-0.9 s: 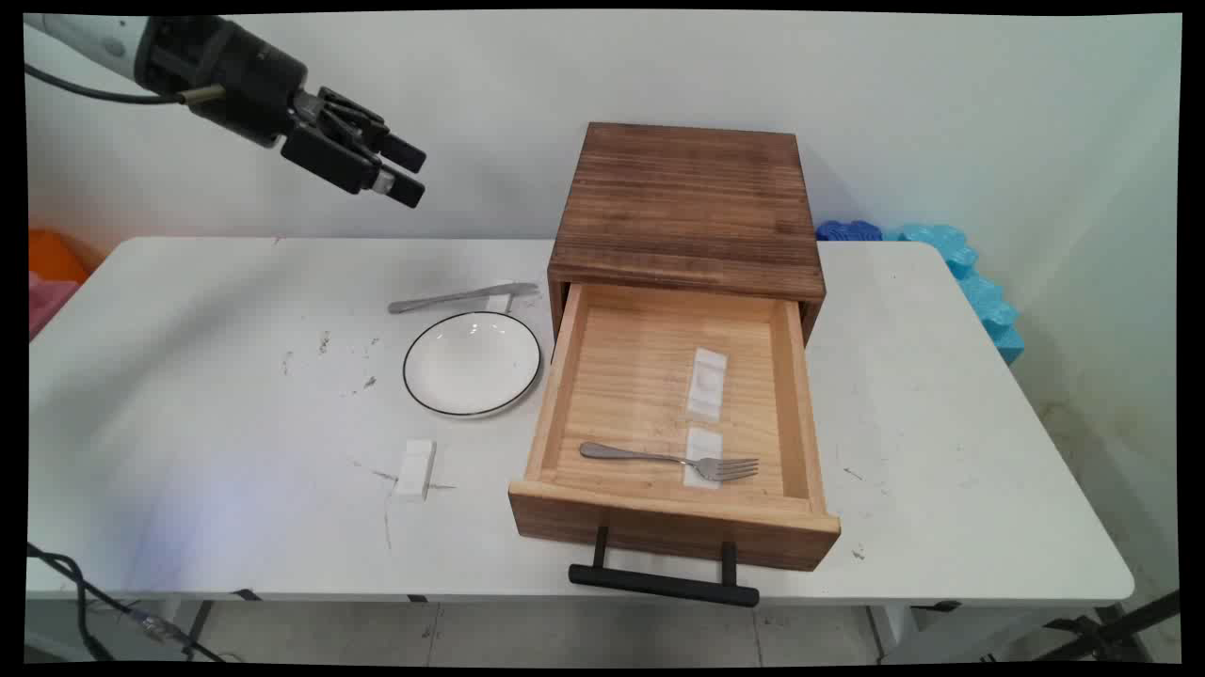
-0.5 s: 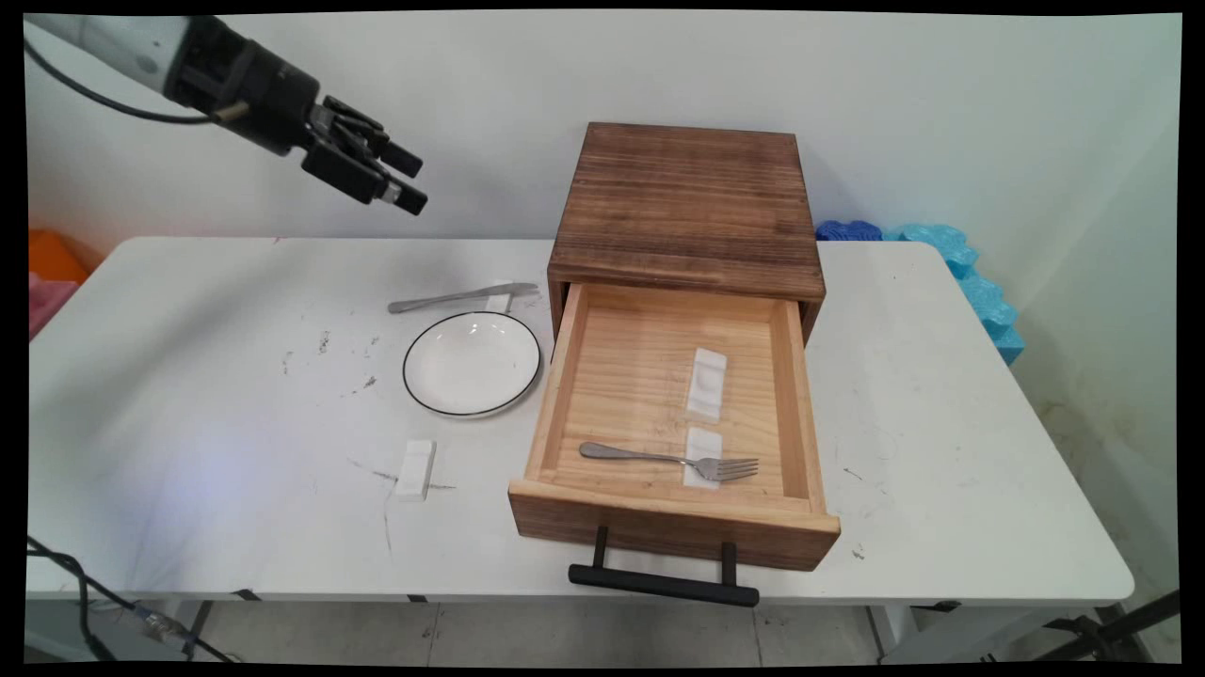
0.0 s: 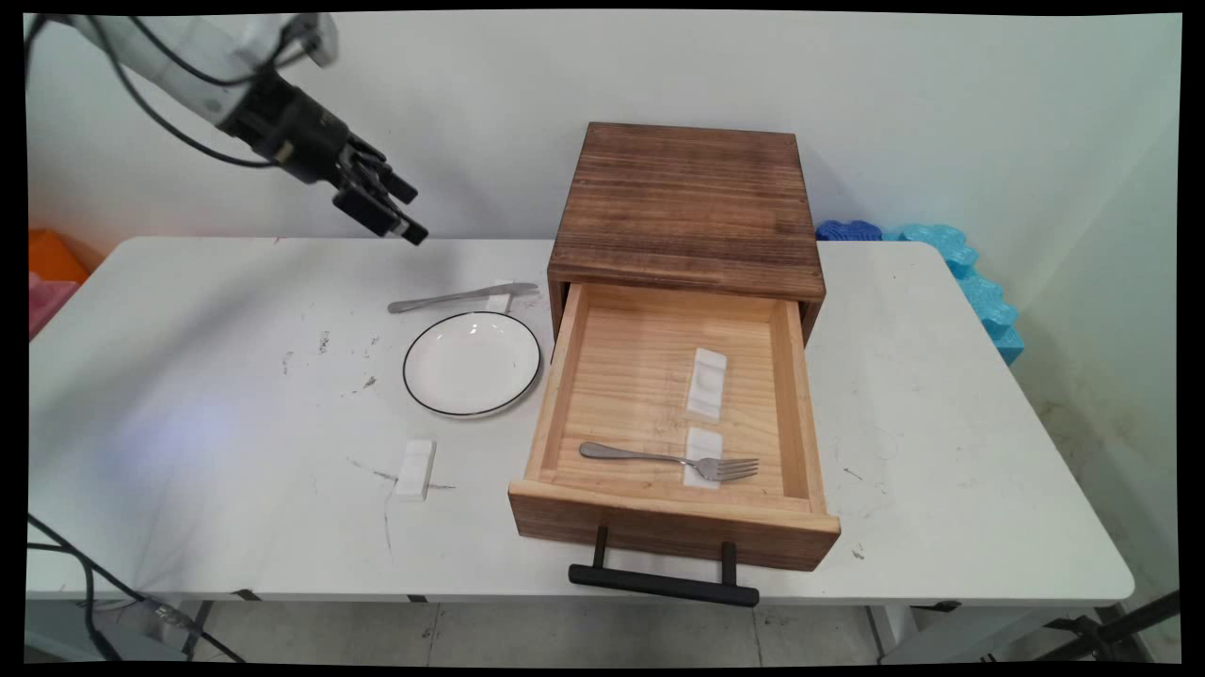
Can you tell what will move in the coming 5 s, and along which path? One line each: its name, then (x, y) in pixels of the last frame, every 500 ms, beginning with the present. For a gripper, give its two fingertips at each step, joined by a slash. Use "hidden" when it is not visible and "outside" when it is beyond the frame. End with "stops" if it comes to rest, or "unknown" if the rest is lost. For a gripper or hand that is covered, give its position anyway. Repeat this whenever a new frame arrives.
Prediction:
silver table knife: (463, 295) (463, 295) (463, 295) (463, 295) (463, 295) (463, 295) (463, 296) (463, 289) (453, 267) (409, 251) (406, 226)
black robot gripper: (422, 237)/(412, 196) (439, 258)/(426, 213) (448, 275)/(439, 231) (456, 292)/(451, 248) (461, 298)/(458, 265) (465, 301)/(462, 282) (468, 303)/(466, 293) (467, 297)/(465, 288) (456, 275)/(454, 265) (418, 257)/(418, 246) (410, 234)/(412, 223)

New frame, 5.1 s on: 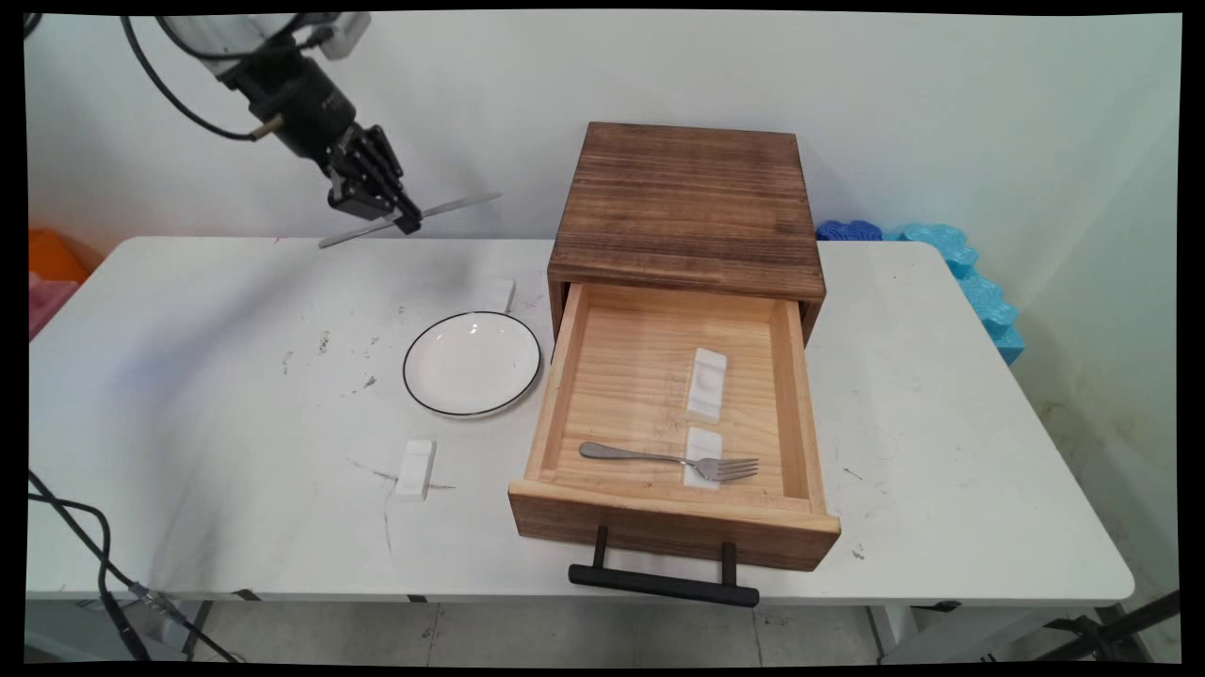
silver table knife: (409, 218) (492, 234) (575, 249) (646, 269) (669, 295) (682, 317) (682, 335) (682, 353) (682, 365) stops
black robot gripper: (410, 228)/(412, 216) (493, 243)/(494, 232) (575, 259)/(576, 247) (645, 280)/(645, 269) (668, 306)/(668, 295) (680, 328)/(680, 317) (680, 345)/(680, 335) (680, 362)/(680, 353) (680, 374)/(680, 365) (682, 382)/(682, 367) (683, 389)/(685, 352)

